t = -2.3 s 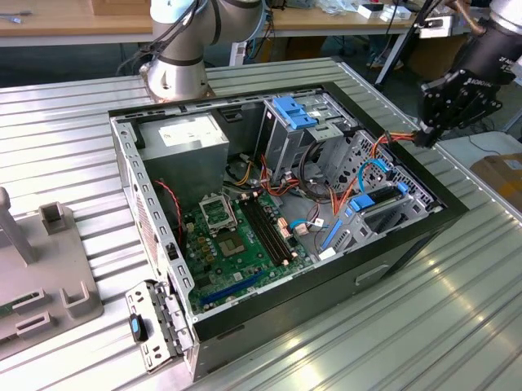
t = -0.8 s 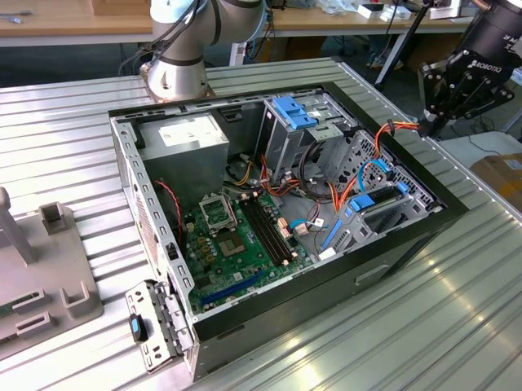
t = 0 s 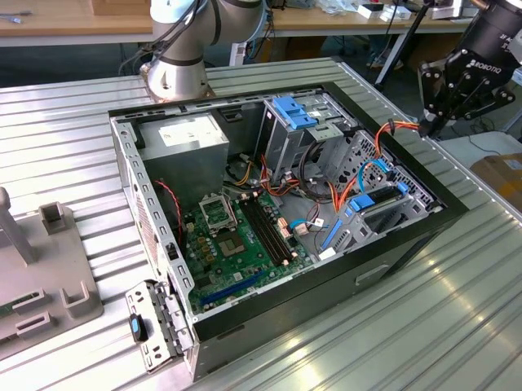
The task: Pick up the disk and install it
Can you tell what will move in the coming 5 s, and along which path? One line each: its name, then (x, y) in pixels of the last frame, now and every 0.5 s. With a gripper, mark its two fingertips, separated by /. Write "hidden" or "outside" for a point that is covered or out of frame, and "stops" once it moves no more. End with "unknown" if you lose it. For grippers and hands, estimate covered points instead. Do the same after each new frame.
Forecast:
black SATA power connector with orange wires: (424, 129) (424, 130) (425, 131) (425, 131) (425, 131) (424, 130) (424, 130) (423, 130) (418, 134) (414, 137) (413, 139)
gripper: (427, 131)/(431, 132) (427, 131)/(431, 133) (427, 132)/(431, 133) (427, 132)/(431, 134) (427, 132)/(431, 134) (428, 132)/(431, 135) (428, 132)/(431, 135) (427, 133)/(430, 135) (421, 136)/(424, 139) (416, 139)/(420, 141) (415, 140)/(418, 143)

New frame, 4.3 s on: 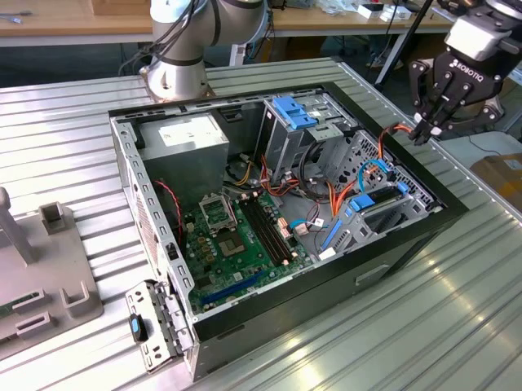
black SATA power connector with orange wires: (415, 136) (414, 138) (412, 140) (410, 143) (409, 150) (409, 157) (408, 165) (405, 168) (401, 169) (396, 171) (391, 173)
gripper: (417, 138)/(421, 140) (416, 139)/(419, 142) (413, 142)/(417, 145) (413, 146)/(416, 149) (411, 152)/(414, 155) (409, 160)/(412, 162) (410, 169)/(414, 172) (408, 171)/(411, 174) (403, 174)/(406, 177) (396, 174)/(400, 177) (392, 178)/(395, 181)

